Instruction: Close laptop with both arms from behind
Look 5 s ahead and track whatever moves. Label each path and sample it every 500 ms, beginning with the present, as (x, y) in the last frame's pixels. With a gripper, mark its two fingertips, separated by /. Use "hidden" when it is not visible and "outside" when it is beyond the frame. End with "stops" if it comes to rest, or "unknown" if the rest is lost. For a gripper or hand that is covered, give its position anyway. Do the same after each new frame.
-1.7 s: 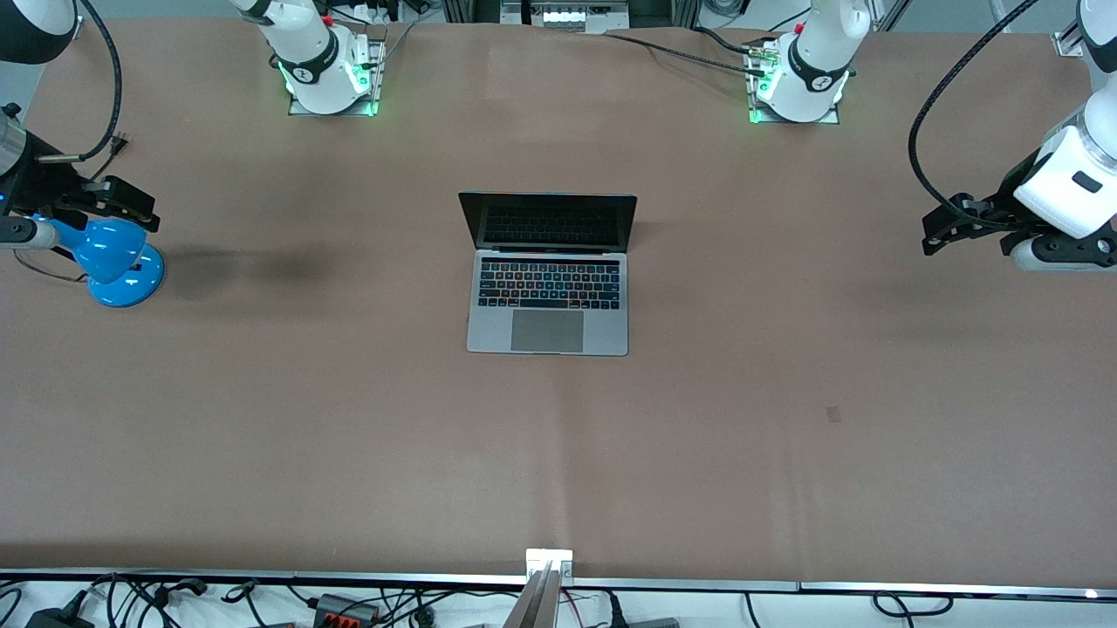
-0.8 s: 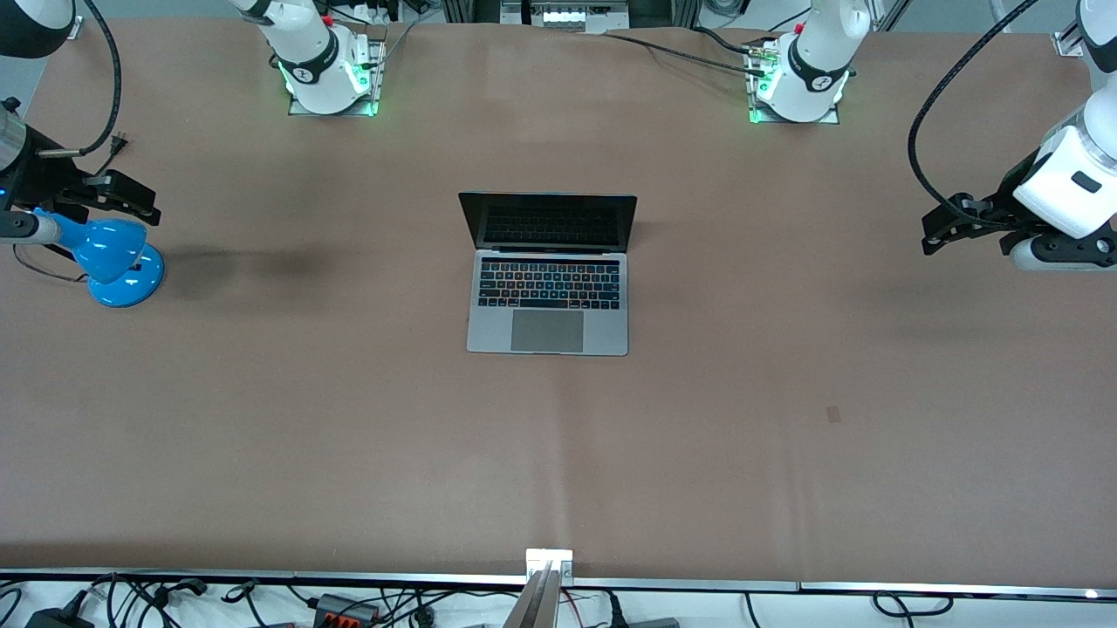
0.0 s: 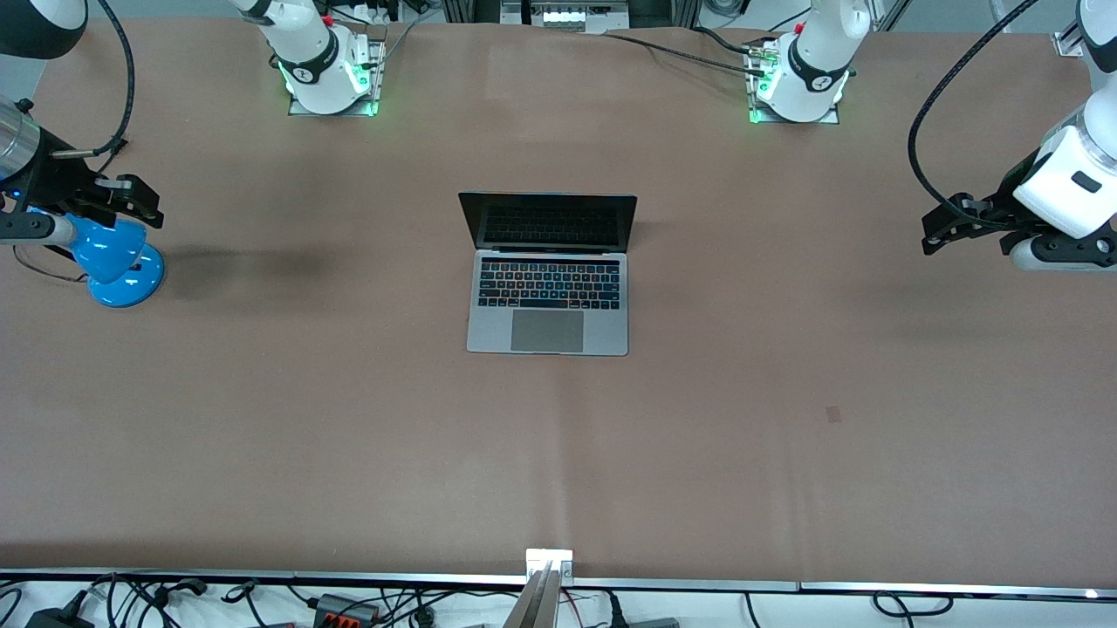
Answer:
robot's left gripper: (926, 249)/(997, 249) (928, 225)/(1000, 225) (895, 214)/(964, 217) (892, 200)/(930, 206) (857, 180)/(858, 181) (823, 166)/(824, 167) (727, 162)/(727, 162) (660, 145)/(661, 145) (620, 163)/(621, 163) (605, 214)/(605, 215) (596, 237)/(596, 238)
robot's right gripper: (115, 223)/(160, 223) (143, 226)/(155, 226) (172, 218)/(173, 218) (228, 210)/(228, 210) (315, 188)/(316, 188) (384, 169)/(384, 169) (423, 154)/(423, 154) (455, 157)/(455, 157) (466, 170)/(466, 170) (474, 184)/(475, 184) (482, 202)/(483, 202)

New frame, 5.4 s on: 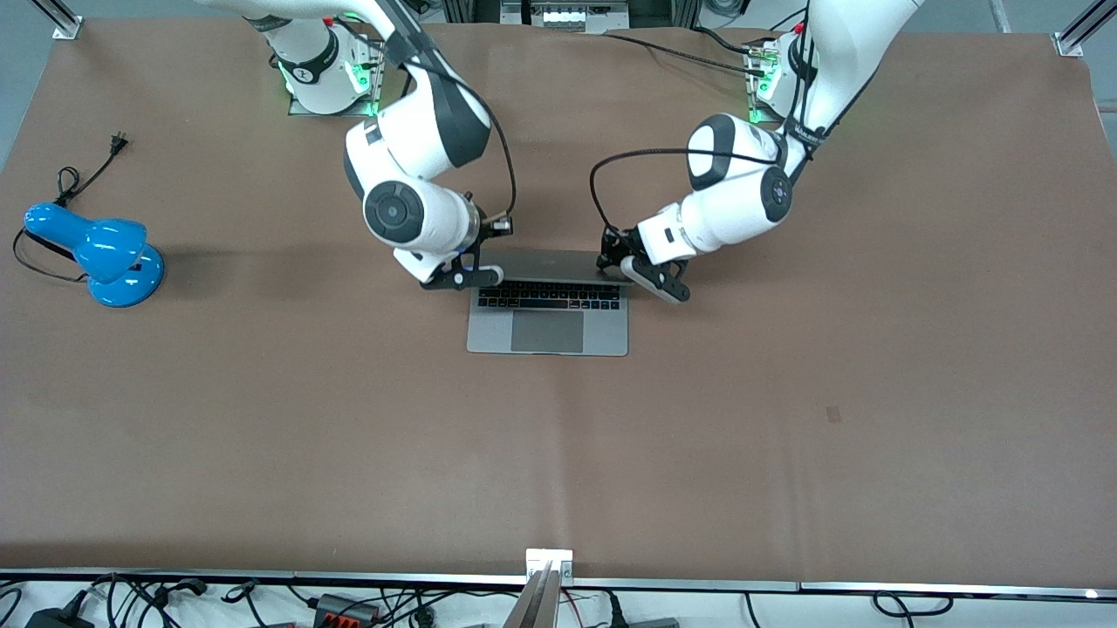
robot's left gripper: (597, 263)/(597, 263) (604, 301)/(604, 301) (603, 322)/(603, 322) (602, 325)/(602, 325) (602, 325)/(602, 325) (604, 327)/(604, 327) (630, 316)/(630, 316) (708, 302)/(708, 303) (786, 284)/(788, 285) (826, 274)/(865, 288) (850, 246)/(918, 265)
robot's right gripper: (490, 232)/(490, 232) (492, 272)/(492, 272) (495, 298)/(496, 298) (498, 309)/(498, 309) (498, 309)/(498, 309) (496, 311)/(496, 311) (471, 326)/(471, 326) (385, 324)/(390, 325) (270, 315)/(317, 320) (145, 306)/(209, 307) (119, 305)/(184, 310)

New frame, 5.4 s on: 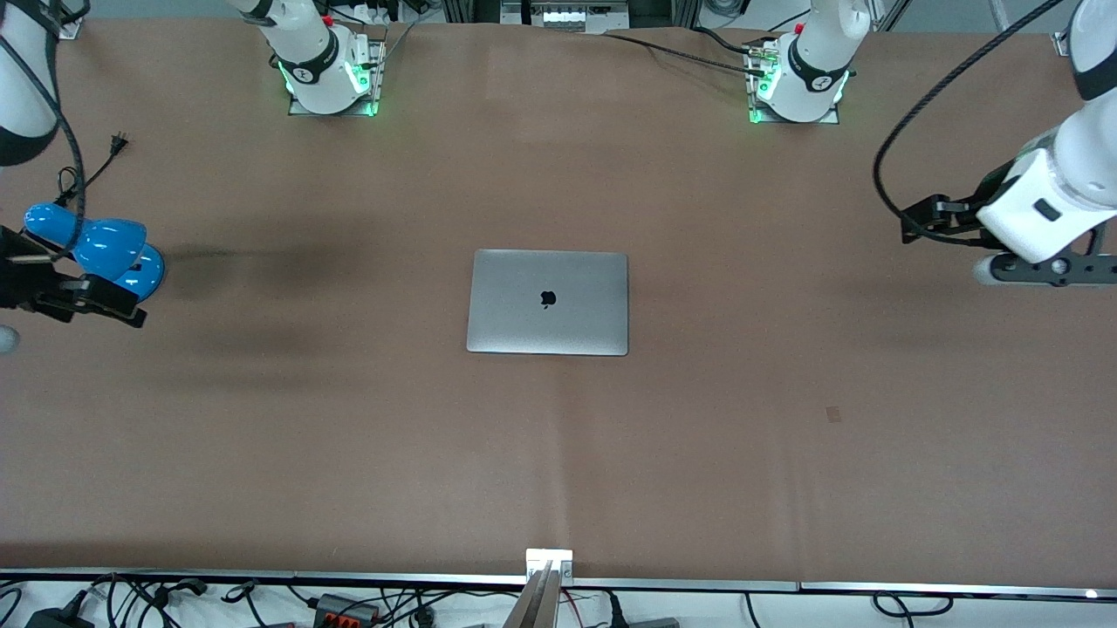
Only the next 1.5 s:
robot's left gripper: (903, 236)/(975, 238) (926, 213)/(997, 211) stops
robot's right gripper: (77, 317)/(142, 322) (62, 297)/(130, 301) (76, 260)/(142, 263) (77, 245)/(144, 247)

